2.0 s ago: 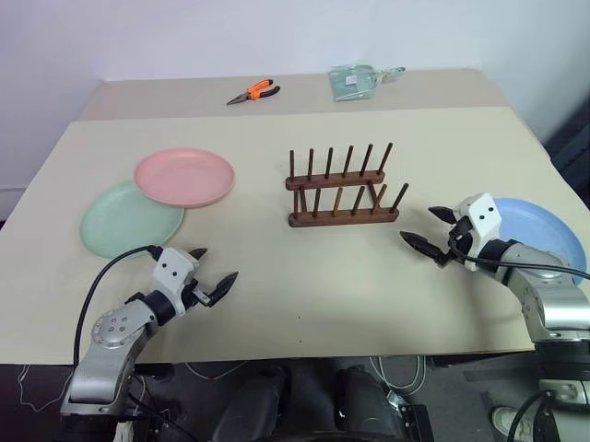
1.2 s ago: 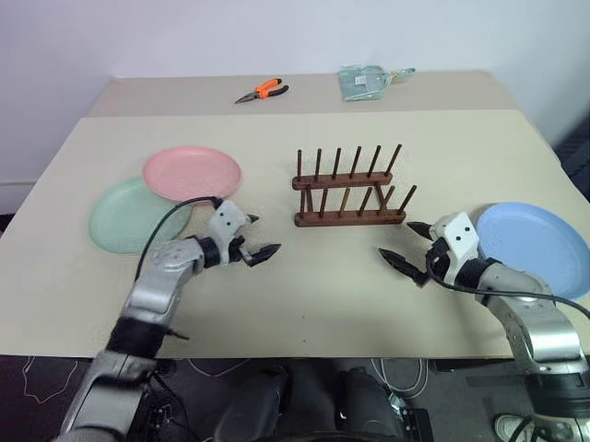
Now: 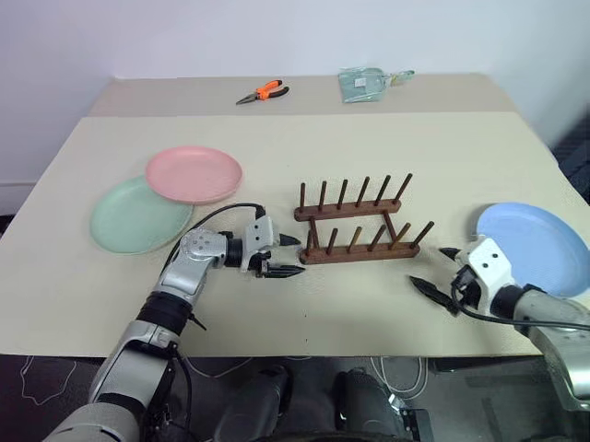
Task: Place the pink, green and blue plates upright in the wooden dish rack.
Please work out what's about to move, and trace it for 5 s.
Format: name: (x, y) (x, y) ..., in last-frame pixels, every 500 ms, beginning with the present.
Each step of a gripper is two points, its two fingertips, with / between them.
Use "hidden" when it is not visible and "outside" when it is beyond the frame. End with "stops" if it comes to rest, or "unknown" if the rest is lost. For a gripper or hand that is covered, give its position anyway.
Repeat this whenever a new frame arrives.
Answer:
wooden dish rack: (357, 226) (352, 226) (352, 200) (350, 193) (350, 192) stops
pink plate: (195, 174) (190, 177) (192, 177) (191, 175) (193, 166) (202, 149) (211, 131) (301, 81) (307, 110) (431, 53) (419, 95)
left gripper: (301, 242)/(306, 269) (288, 278)/(289, 286) (309, 233)/(314, 239) (231, 193)/(248, 188) (135, 143)/(166, 126) (153, 142)/(173, 131) (171, 141)/(179, 135) (254, 91)/(259, 87) (280, 99)/(285, 94) (214, 143)/(249, 148) (239, 172)/(271, 187)
right gripper: (408, 276)/(438, 249) (411, 277)/(415, 270) (383, 235)/(388, 231) (367, 241)/(378, 226) (341, 249)/(363, 216) (339, 233)/(362, 194) (337, 217)/(361, 172) (299, 175)/(315, 118) (319, 147)/(316, 141) (413, 94)/(419, 94) (413, 110)/(430, 106)

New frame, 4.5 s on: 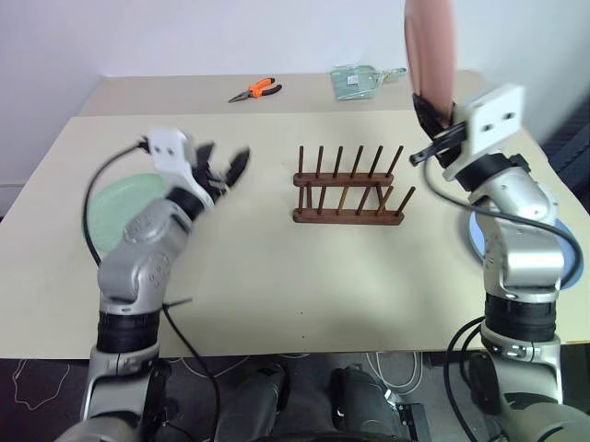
pink plate: (431, 53) (419, 95) (407, 136) (402, 154) (405, 157) (402, 156) (397, 154) (395, 154) stops
green plate: (135, 214) (133, 214) (132, 215) (130, 215) (133, 215) (173, 171) (248, 108) (286, 113) (330, 92) (338, 116) (346, 140)
blue plate: (526, 244) (525, 243) (523, 242) (522, 241) (523, 243) (520, 241) (516, 239) (513, 237) stops
left gripper: (214, 143)/(249, 148) (239, 172)/(271, 187) (264, 201)/(293, 225) (179, 202)/(208, 203) (90, 221)/(106, 209) (129, 191)/(134, 185) (162, 108)/(174, 98) (134, 89)/(163, 69) (117, 117)/(162, 110) (171, 156)/(210, 161) (225, 195)/(257, 211)
right gripper: (413, 94)/(419, 94) (413, 110)/(430, 106) (412, 126)/(441, 118) (357, 159)/(386, 115) (299, 211)/(316, 154) (286, 218)/(299, 164) (287, 191)/(297, 147) (297, 166)/(298, 149) (321, 131)/(331, 128) (328, 138)/(336, 137) (335, 145)/(342, 146)

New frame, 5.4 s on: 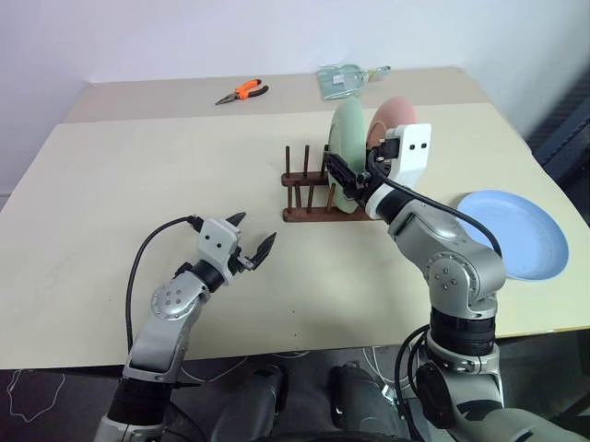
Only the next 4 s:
blue plate: (512, 235) (515, 237) (521, 238) (531, 213) (523, 98) (337, 54) (302, 118) (297, 139) (292, 156)
left gripper: (246, 212)/(277, 232) (252, 211)/(285, 234) (279, 223)/(307, 252) (277, 223)/(304, 253) (262, 215)/(291, 242) (231, 203)/(264, 227) (229, 211)/(262, 235) (236, 216)/(268, 241) (242, 220)/(273, 246)
right gripper: (325, 152)/(370, 149) (366, 96)/(424, 61) (448, 208)/(493, 203) (477, 211)/(485, 206) (476, 88)/(486, 86) (348, 15)/(356, 15) (298, 78)/(305, 78) (287, 97)/(294, 97) (271, 109)/(302, 113)

